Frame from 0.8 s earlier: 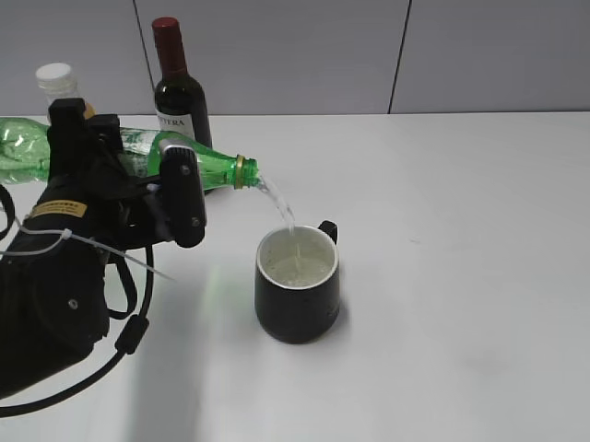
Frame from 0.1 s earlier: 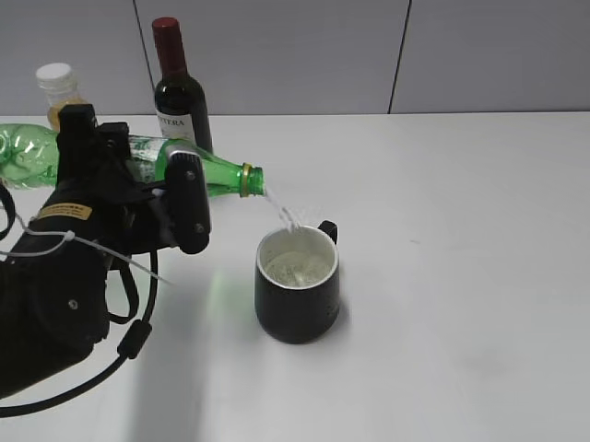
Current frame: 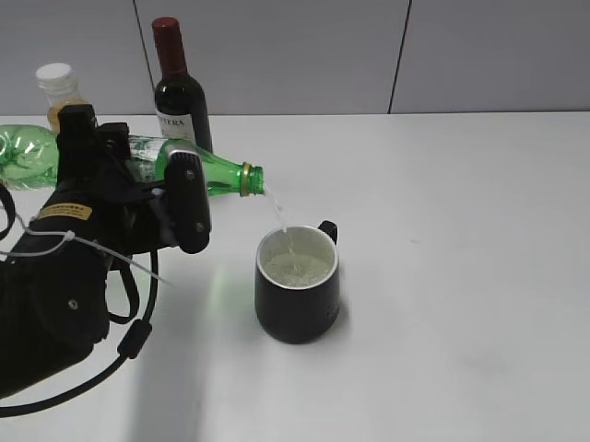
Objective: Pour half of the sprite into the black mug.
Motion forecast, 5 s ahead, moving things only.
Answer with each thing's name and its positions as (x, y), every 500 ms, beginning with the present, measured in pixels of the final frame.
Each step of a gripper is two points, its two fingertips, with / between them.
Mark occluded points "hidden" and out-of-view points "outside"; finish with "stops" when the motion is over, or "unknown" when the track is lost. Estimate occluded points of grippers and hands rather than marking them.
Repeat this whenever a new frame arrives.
green Sprite bottle: (112, 164) (136, 155) (174, 135) (227, 109) (286, 103) (307, 112) (299, 120) stops
robot's left gripper: (117, 133)/(126, 176) (118, 129)/(149, 168) (155, 130)/(200, 149) (224, 111)/(260, 125) (292, 100)/(324, 114) (304, 110)/(334, 124) (296, 121)/(326, 132) (291, 108)/(332, 122) (276, 119)/(317, 134) (255, 136)/(297, 154) (202, 141)/(246, 157)

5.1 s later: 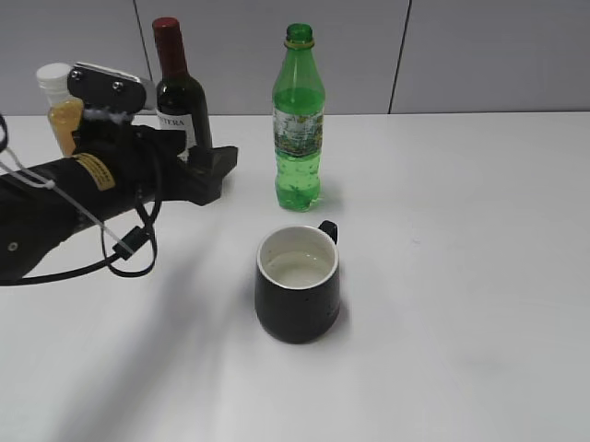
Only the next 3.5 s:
robot's left gripper: (185, 140)/(229, 155) (79, 153)/(129, 169) outside/(16, 203) outside outside outside outside outside

